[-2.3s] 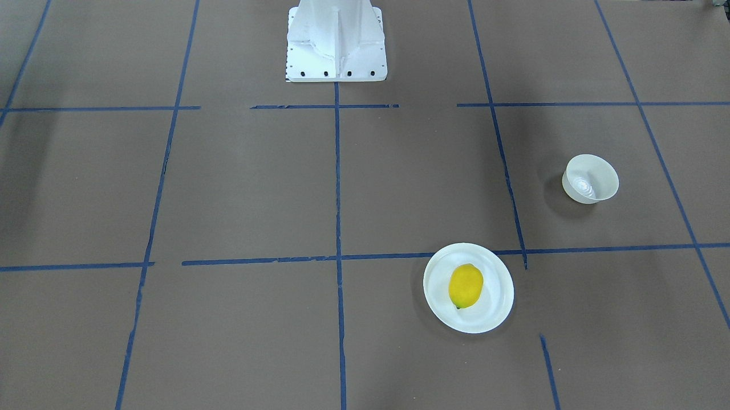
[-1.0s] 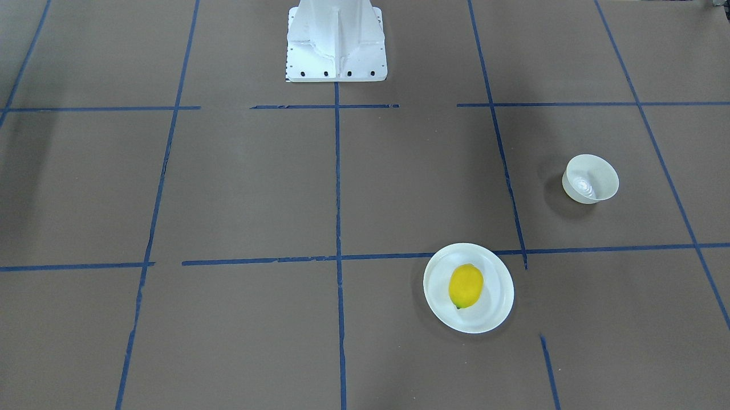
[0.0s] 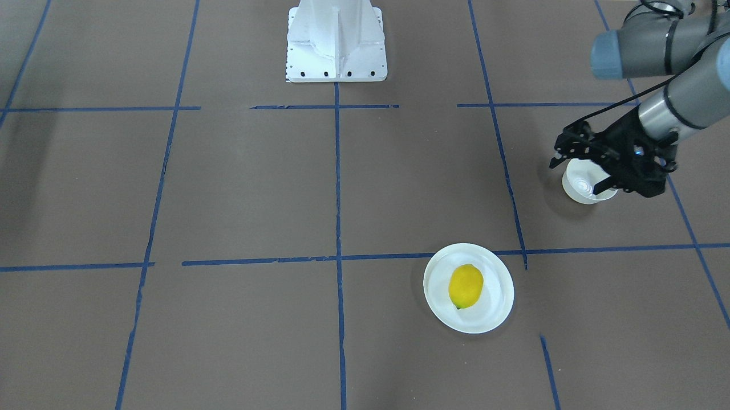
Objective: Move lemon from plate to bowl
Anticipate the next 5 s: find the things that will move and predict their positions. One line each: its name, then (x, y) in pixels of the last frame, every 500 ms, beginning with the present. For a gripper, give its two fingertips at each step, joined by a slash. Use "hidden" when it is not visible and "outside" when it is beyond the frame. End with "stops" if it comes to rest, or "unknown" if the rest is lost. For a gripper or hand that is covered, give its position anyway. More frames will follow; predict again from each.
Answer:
yellow lemon: (465, 286) (465, 286) (465, 286) (465, 286) (471, 285) (483, 282) (495, 279) (538, 237) (590, 186) (600, 180) (609, 175)
robot's left gripper: (589, 192)/(549, 168) (525, 232)/(485, 210) (500, 258)/(460, 238) (486, 281)/(446, 260) (486, 297)/(447, 275) (480, 299)/(447, 280) (488, 297)/(459, 283) (555, 245)/(527, 233) (595, 192)/(569, 186) (615, 181)/(588, 178) (613, 180)/(586, 176)

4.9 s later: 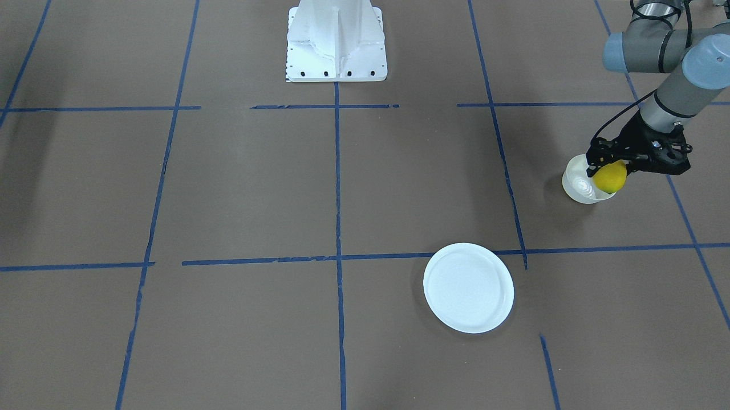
yellow lemon: (609, 175) (607, 175) (599, 175) (587, 177) stops
robot's left gripper: (614, 180)/(587, 177) (610, 178)/(583, 175) (610, 179)/(583, 175) (613, 172)/(577, 166) (656, 158)/(619, 152) outside/(723, 143) outside outside outside stops

